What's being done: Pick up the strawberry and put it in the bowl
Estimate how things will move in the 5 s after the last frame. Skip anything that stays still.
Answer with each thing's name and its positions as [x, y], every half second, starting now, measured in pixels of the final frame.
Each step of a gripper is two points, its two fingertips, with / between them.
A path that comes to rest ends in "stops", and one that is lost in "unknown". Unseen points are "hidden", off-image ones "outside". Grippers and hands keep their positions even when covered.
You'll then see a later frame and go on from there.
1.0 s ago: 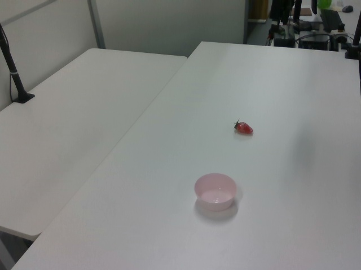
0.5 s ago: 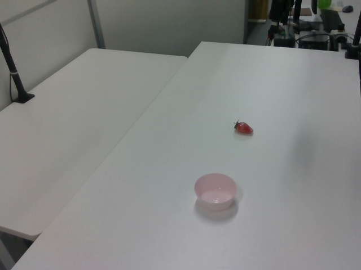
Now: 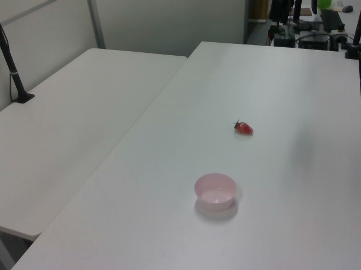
red strawberry: [244, 128] [244, 128] [244, 128] [244, 128] [244, 128] [241, 128] [237, 128] [230, 137] [223, 157] [215, 183] [212, 196]
gripper: [283, 23]/[274, 32] [281, 25]/[275, 34] [271, 51]/[267, 63] [263, 94]/[257, 107] [253, 119]/[245, 131] [244, 128]/[237, 135] [236, 127]/[231, 132] [227, 134]/[222, 139] [221, 156]/[214, 161] [219, 172]/[210, 179] [218, 160]/[201, 172]

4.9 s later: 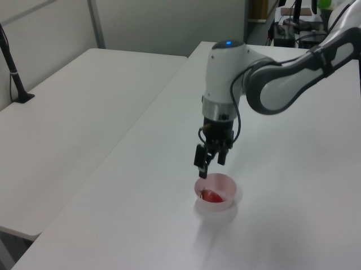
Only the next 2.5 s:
red strawberry: [212, 196] [216, 193] stops
gripper: [220, 165]/[203, 178] [243, 97]/[224, 106] [273, 40]/[255, 49] [287, 18]/[275, 26] [287, 17]/[276, 25] [288, 14]/[277, 22]

